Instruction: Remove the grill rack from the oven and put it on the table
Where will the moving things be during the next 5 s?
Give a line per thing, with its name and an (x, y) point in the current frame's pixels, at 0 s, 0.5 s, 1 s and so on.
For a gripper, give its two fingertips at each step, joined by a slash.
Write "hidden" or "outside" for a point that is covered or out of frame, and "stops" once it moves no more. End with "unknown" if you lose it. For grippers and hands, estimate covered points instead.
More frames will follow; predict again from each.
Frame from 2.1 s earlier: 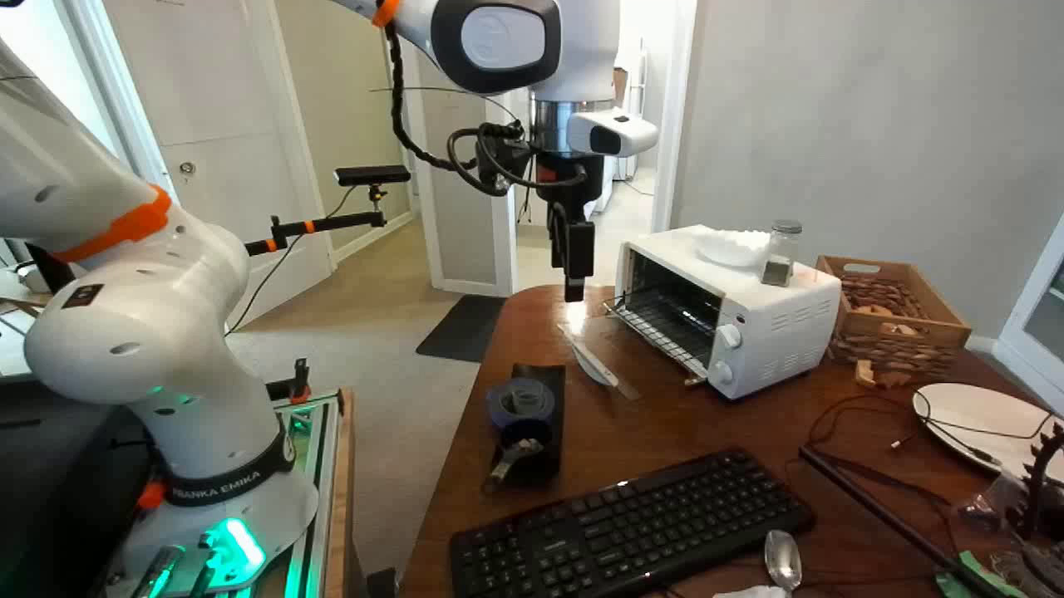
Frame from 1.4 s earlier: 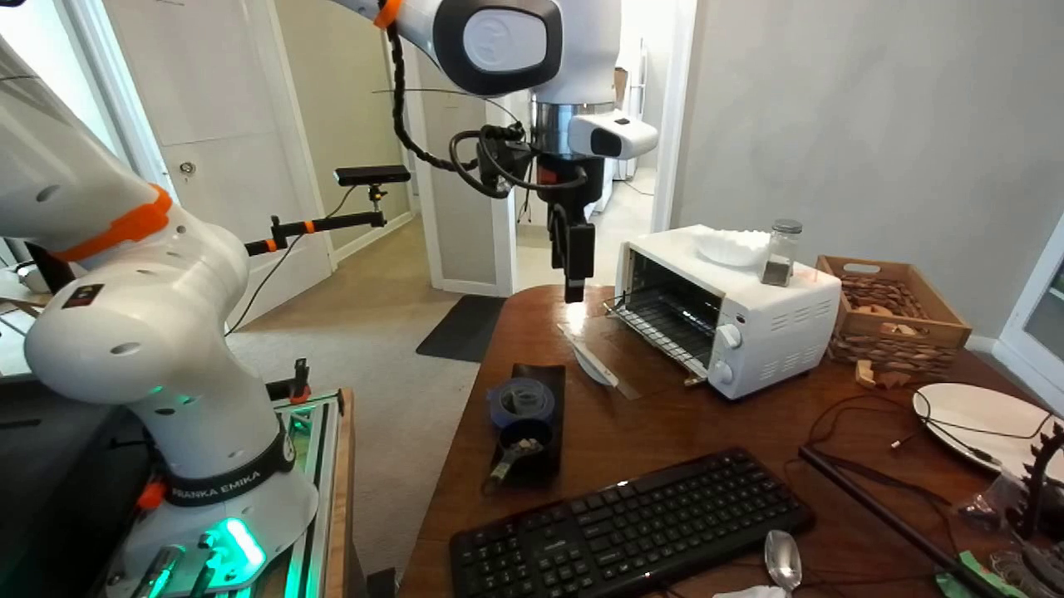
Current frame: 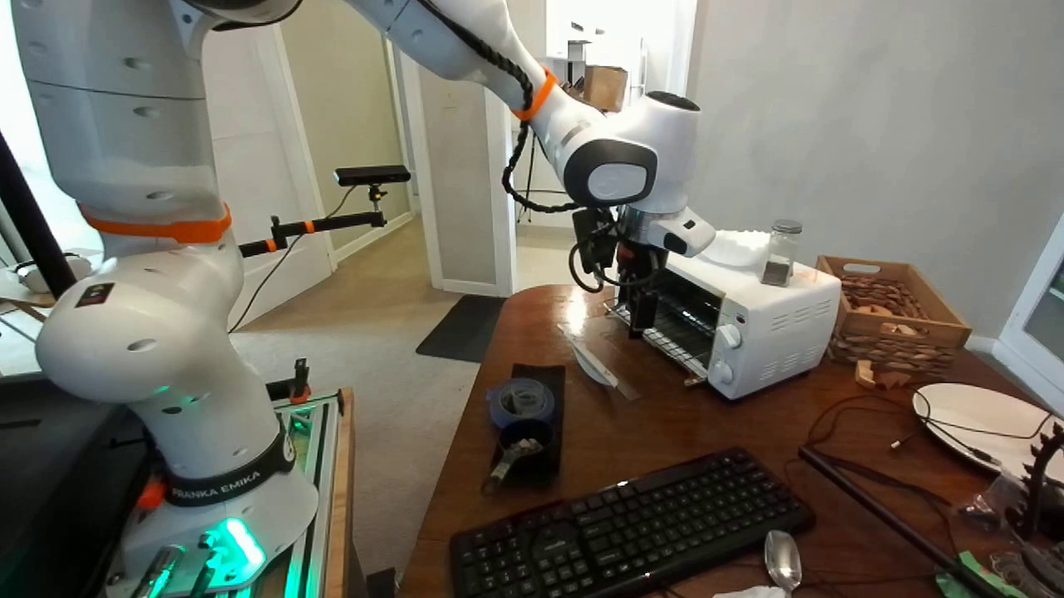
gripper: (634, 338)/(623, 304) (637, 341)/(624, 308) (649, 339)/(626, 316) (648, 322)/(626, 300) (652, 338)/(631, 316) (657, 339)/(634, 319) (660, 341)/(636, 323) (664, 343)/(639, 326) (666, 346)/(644, 333) (661, 348)/(645, 337) (656, 349)/(640, 337)

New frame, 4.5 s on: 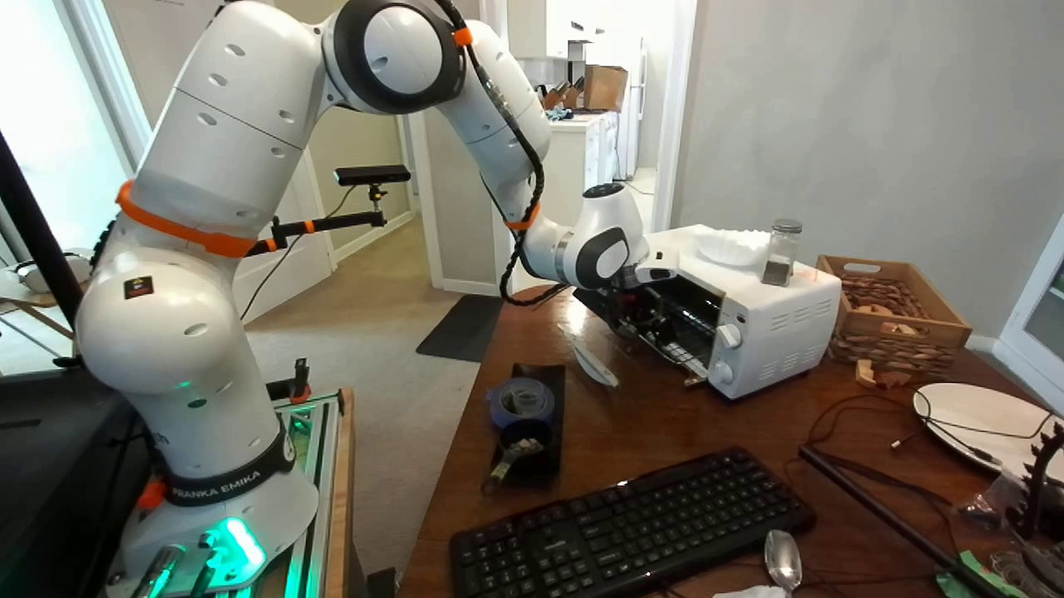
wire grill rack: (682, 327) (666, 327) (650, 327) (636, 328) (623, 328) (609, 329) (597, 329) (593, 331) (592, 331) (589, 329) (575, 325)
white toaster oven: (725, 311) (722, 311) (719, 311) (714, 311) (709, 311) (705, 311) stops
glass spice jar: (780, 252) (776, 252) (772, 252) (763, 252) (754, 252) (746, 252) stops
white fluted dish: (731, 248) (729, 248) (726, 248) (718, 248) (711, 248) (705, 248) stops
gripper: (661, 348)/(645, 337) (655, 349)/(639, 337) (636, 353)/(622, 340) (618, 354)/(604, 340) (600, 353)/(589, 338) (587, 356)/(577, 341) (571, 357)/(563, 342) (567, 357)/(560, 342) (568, 357)/(560, 341) (567, 357)/(560, 342) (549, 356)/(542, 345)

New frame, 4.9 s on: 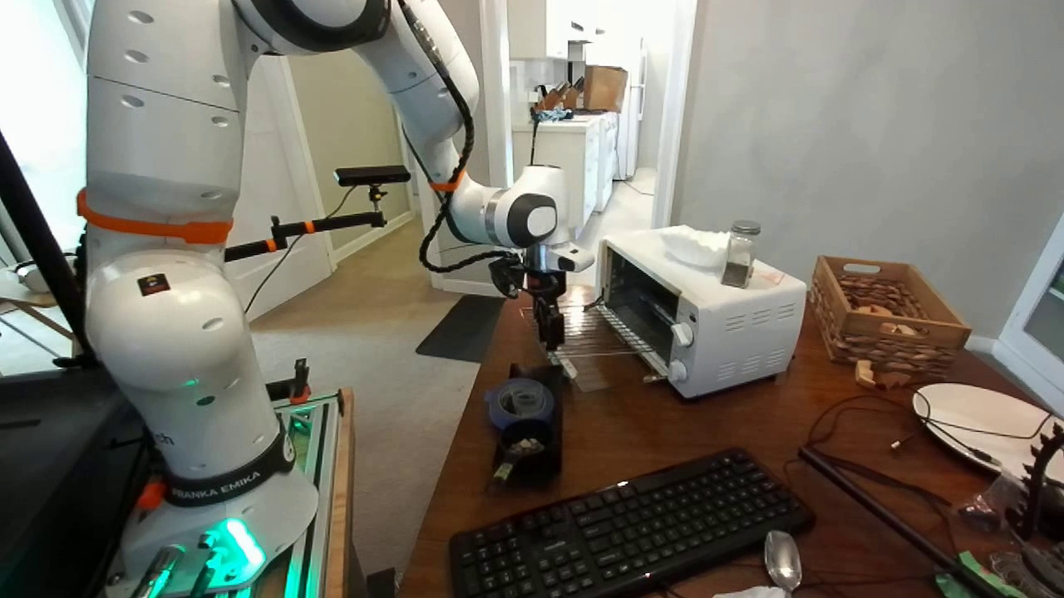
wire grill rack: (577, 324) (559, 330) (542, 336) (562, 319) (583, 319) (610, 351) (619, 377) (622, 403) (633, 475) (654, 520) (688, 548)
gripper: (553, 356)/(546, 344) (524, 359)/(519, 349) (505, 367)/(504, 354) (521, 347)/(522, 332) (547, 350)/(551, 331) (561, 370)/(571, 348) (564, 380)/(577, 357) (568, 405)/(586, 382) (564, 455)/(595, 435) (583, 495)/(622, 478) (618, 523)/(653, 503)

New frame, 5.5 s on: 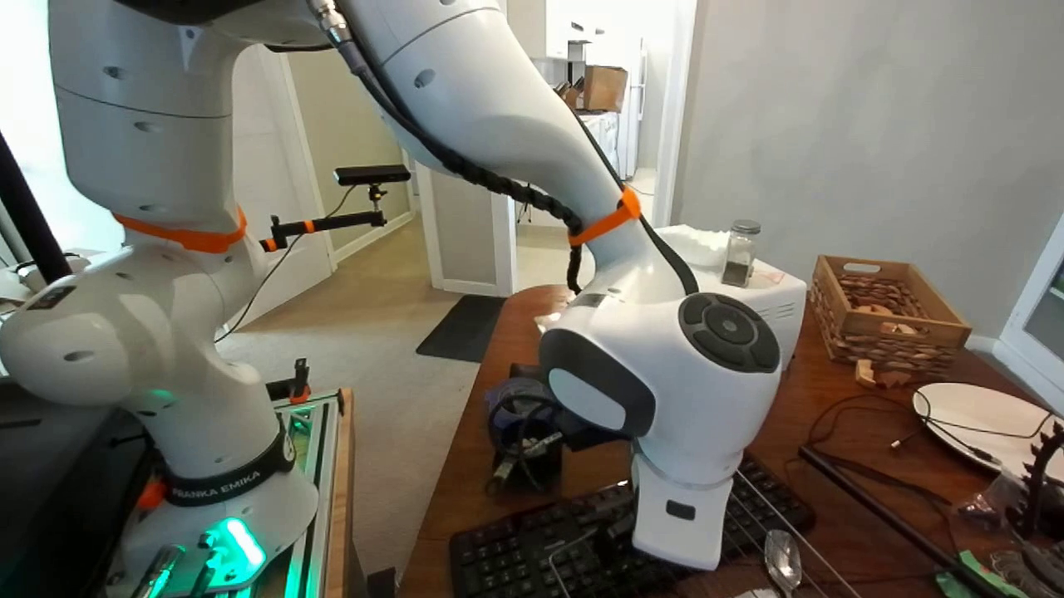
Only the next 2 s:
wire grill rack: (698, 573) (689, 588) stops
gripper: (627, 554)/(661, 531) (626, 589)/(664, 565) (612, 584)/(670, 549) (632, 549)/(662, 529) (595, 455)/(595, 454)

